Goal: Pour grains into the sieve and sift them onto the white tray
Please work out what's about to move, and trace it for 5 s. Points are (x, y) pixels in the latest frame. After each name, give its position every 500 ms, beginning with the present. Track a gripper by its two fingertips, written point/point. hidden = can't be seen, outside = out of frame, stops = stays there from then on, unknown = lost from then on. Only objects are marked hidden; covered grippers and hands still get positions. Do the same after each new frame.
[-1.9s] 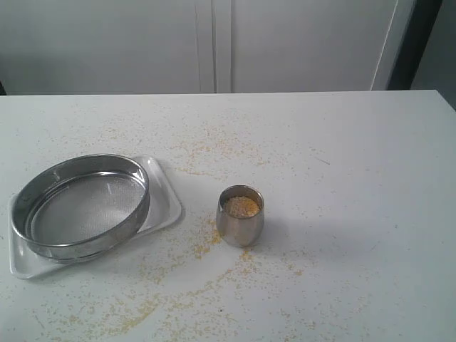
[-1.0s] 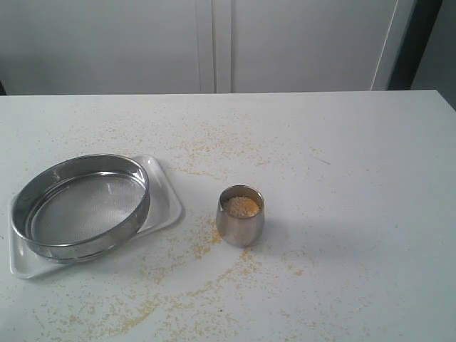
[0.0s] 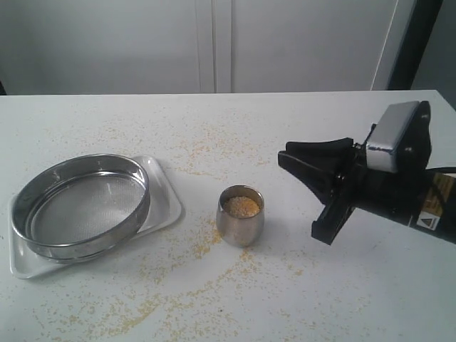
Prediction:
small steel cup: (240, 216) (240, 216) (240, 216) (240, 216) (239, 217) (239, 218) (239, 218) (241, 214) (242, 210) (243, 205) (241, 182)
yellow and white grains: (241, 208) (241, 208) (241, 208) (240, 208) (240, 209) (240, 209) (240, 209) (241, 206) (242, 203) (245, 198) (243, 175)
robot's right gripper: (279, 155)/(285, 148) (237, 208)/(267, 168) (233, 202)/(264, 169) (227, 198)/(257, 164) (226, 204)/(259, 171) (221, 199)/(253, 164) (217, 214)/(247, 179) (222, 230)/(250, 192) (218, 225)/(246, 190) (219, 221)/(242, 194) (214, 198)/(237, 171)

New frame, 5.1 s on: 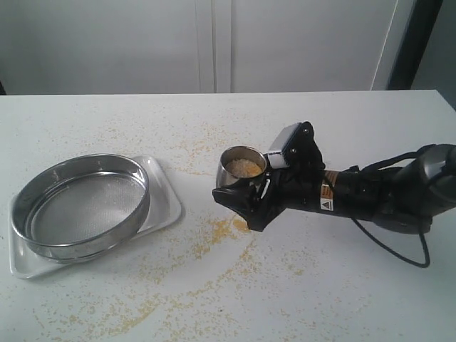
small steel cup: (241, 177) (228, 171) (181, 161) (136, 146) (114, 147) (97, 152) (100, 157) (102, 160) (101, 154) stops
yellow and white grains: (242, 170) (230, 164) (185, 153) (141, 137) hidden hidden hidden hidden hidden (90, 221) (87, 218)
robot's right gripper: (214, 193)/(237, 166) (206, 189)/(230, 157) (153, 186)/(182, 152) (115, 161)/(152, 125) (102, 156)/(136, 118) (89, 166)/(113, 122) (94, 172)/(102, 124) (112, 180)/(104, 134) (120, 166)/(100, 124) (113, 177)/(87, 139) (110, 172)/(75, 140)

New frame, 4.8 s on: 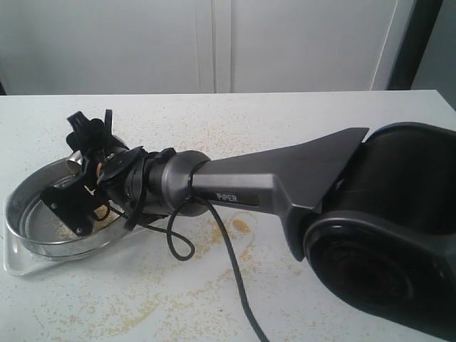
small steel cup: (98, 157) (100, 156) (101, 155) (97, 155) (93, 145) (91, 122) (92, 100) (109, 85) (178, 94) (257, 116) (307, 142)
robot's right gripper: (111, 173)/(83, 137) (115, 168)/(76, 139) (122, 160)/(77, 140) (115, 157)/(66, 146) (118, 147)/(69, 135) (91, 147)/(43, 124) (92, 124)/(105, 73) (91, 103)/(136, 71) (128, 104)/(170, 78) (232, 127)/(267, 116) (274, 150)/(307, 142)

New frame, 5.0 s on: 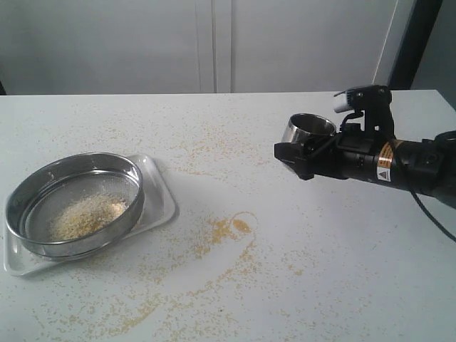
small steel cup: (307, 142) (309, 165) (309, 174) stops
robot's right gripper: (274, 150)/(307, 142) (280, 172)/(312, 163) (285, 183)/(317, 172) (281, 184)/(313, 171) (279, 184)/(312, 170) (276, 174)/(311, 158) (274, 156)/(310, 141) (287, 122)/(315, 110) (331, 102)/(331, 102) outside (436, 164)/(436, 164)

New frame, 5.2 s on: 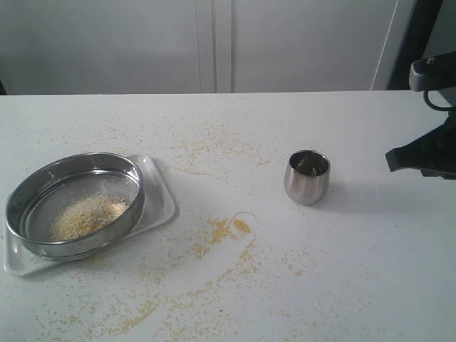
robot's left gripper: outside outside outside outside outside outside outside outside outside/(2, 148) outside/(25, 163) outside/(36, 172)
robot's right gripper: (428, 167)/(428, 167) outside outside (434, 162)/(434, 162) stops

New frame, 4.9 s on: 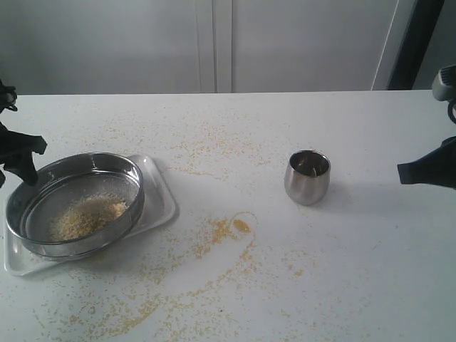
round metal sieve: (75, 205) (75, 205) (75, 202) (74, 195) (73, 189) (70, 187) (68, 185) (70, 179) (73, 172) (61, 193) (64, 190)
yellow and white grains: (87, 217) (87, 217) (88, 215) (91, 209) (94, 203) (92, 201) (91, 198) (92, 195) (93, 192) (82, 201) (83, 197)
robot's left gripper: outside/(33, 170) (11, 190)/(41, 183) (27, 192)/(37, 189) (25, 193)/(34, 190) (11, 180)/(18, 179) (9, 177)/(15, 175) (11, 182)/(17, 180) (19, 174)/(25, 172) (18, 173)/(24, 170) (2, 177)/(8, 176) (10, 174)/(16, 172)

